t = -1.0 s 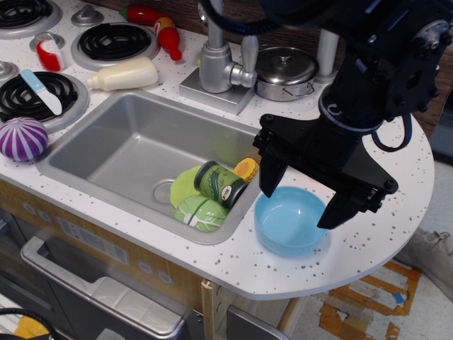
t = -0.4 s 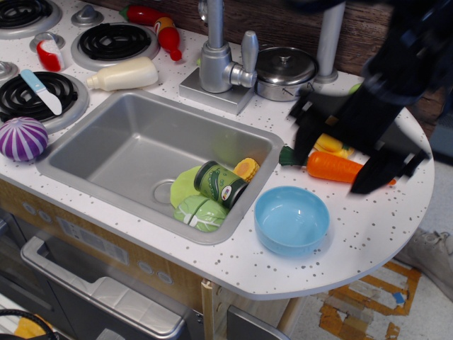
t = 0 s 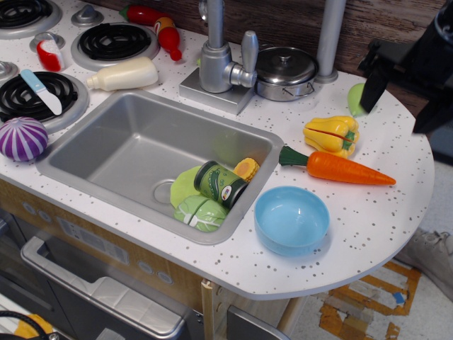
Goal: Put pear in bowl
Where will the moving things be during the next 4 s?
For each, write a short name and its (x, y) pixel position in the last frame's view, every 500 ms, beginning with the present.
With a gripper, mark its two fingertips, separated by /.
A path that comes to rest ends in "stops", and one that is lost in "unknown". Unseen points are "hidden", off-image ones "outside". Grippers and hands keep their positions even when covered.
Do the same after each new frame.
green toy pear: (362, 98) (362, 98) (362, 98) (362, 99) (362, 100) (348, 107) (326, 148) (303, 189) (277, 215)
black robot gripper: (366, 112)/(419, 132) (375, 83)/(417, 101) (357, 79)/(396, 98) (347, 86)/(384, 101) (343, 103)/(374, 116) (326, 109)/(359, 125) (301, 152)/(340, 167) (276, 194)/(321, 210) (270, 201)/(323, 218)

